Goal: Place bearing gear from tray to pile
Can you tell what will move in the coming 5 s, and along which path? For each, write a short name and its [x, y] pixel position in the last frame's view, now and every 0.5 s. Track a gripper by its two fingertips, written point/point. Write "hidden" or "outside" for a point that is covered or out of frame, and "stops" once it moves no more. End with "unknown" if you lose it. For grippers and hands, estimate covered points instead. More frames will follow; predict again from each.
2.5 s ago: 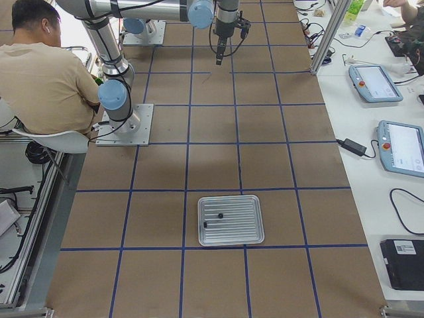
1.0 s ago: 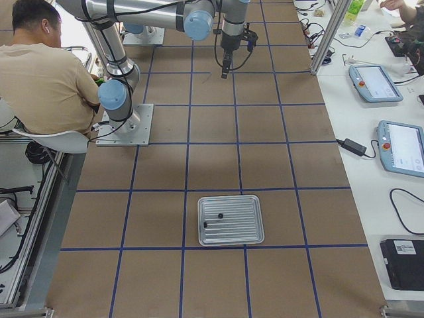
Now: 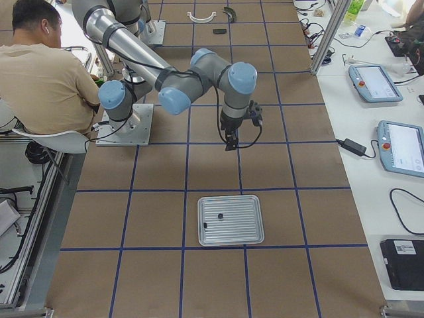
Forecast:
small black bearing gear: [221, 215] [221, 215] [221, 215] [221, 215] [221, 215] [221, 215] [221, 215] [224, 207] [231, 189] [238, 170] [242, 160]
robot's right gripper: [224, 133]/[229, 152] [222, 172]/[228, 193] [223, 192]/[228, 212] [223, 199]/[228, 217] [222, 205]/[226, 220] [221, 208]/[223, 221] [221, 209]/[223, 220] [221, 213]/[222, 218] [221, 205]/[222, 210] [234, 177]/[235, 182] [247, 142]/[248, 146]

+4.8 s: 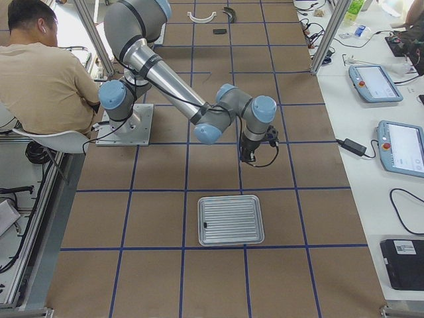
small black bearing gear: [242, 160] hidden hidden hidden [224, 69] hidden hidden hidden hidden hidden [224, 69]
robot's left gripper: outside outside outside outside outside outside outside outside/[225, 1] [225, 18]/[227, 27] [222, 48]/[222, 58] [220, 61]/[220, 70]
robot's right gripper: [242, 157]/[244, 162] [250, 122]/[251, 126] [244, 87]/[244, 90] [232, 68]/[232, 71] [227, 67]/[226, 69] [226, 64]/[225, 70] [234, 64]/[233, 75] [243, 84]/[242, 97] [239, 115]/[240, 132] [227, 148]/[230, 166] [216, 175]/[219, 195]

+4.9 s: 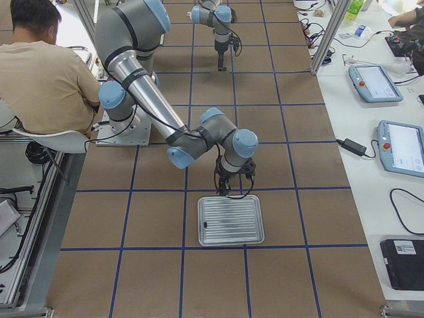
small black bearing gear: [224, 69] [224, 69] [224, 69] [224, 69] hidden hidden hidden hidden [211, 26] stops
robot's left gripper: [220, 60]/[220, 69] [223, 63]/[223, 73] [224, 64]/[223, 72] [225, 66]/[224, 68] [227, 48]/[228, 51] [222, 30]/[222, 32] [215, 21]/[215, 23] [212, 21]/[211, 24] [214, 15]/[213, 23] [217, 11]/[217, 19] outside/[217, 2]
robot's right gripper: [218, 171]/[220, 190] [212, 195]/[216, 216] [208, 214]/[213, 234] [207, 219]/[210, 234] [206, 220]/[209, 232] [205, 220]/[207, 231] [205, 224]/[206, 229] [212, 211]/[213, 216] [241, 165]/[242, 170] [244, 119]/[245, 123] [244, 89]/[244, 93]

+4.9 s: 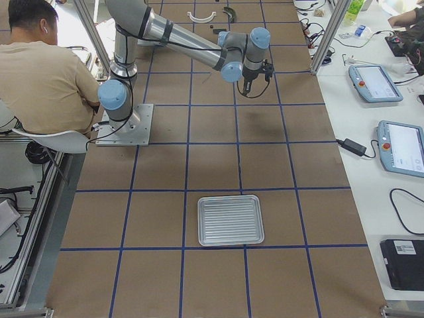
robot's left gripper: outside/[217, 4] outside outside outside outside/[215, 1] [224, 20]/[223, 29] [227, 47]/[226, 57] [227, 60]/[226, 70] [227, 62]/[226, 70] [228, 64]/[228, 67] [233, 45]/[233, 47]
robot's right gripper: [244, 93]/[244, 96] [238, 75]/[238, 78] [230, 67]/[229, 70] [227, 61]/[225, 66] [236, 57]/[231, 69] [241, 66]/[238, 79] [230, 62]/[226, 75] [225, 56]/[221, 70] [226, 51]/[222, 64] stops

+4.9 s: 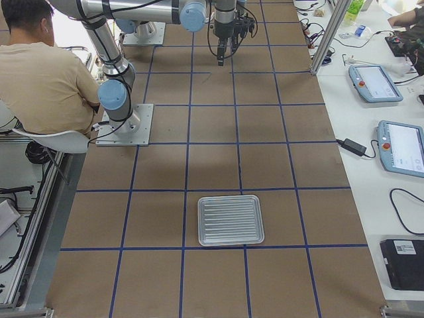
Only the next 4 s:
robot's left gripper: [233, 49]/[233, 52] [228, 27]/[229, 30] [220, 18]/[220, 20] [219, 21]/[219, 23] [219, 21]/[219, 24] [220, 16]/[219, 24] [225, 8]/[224, 16] outside outside

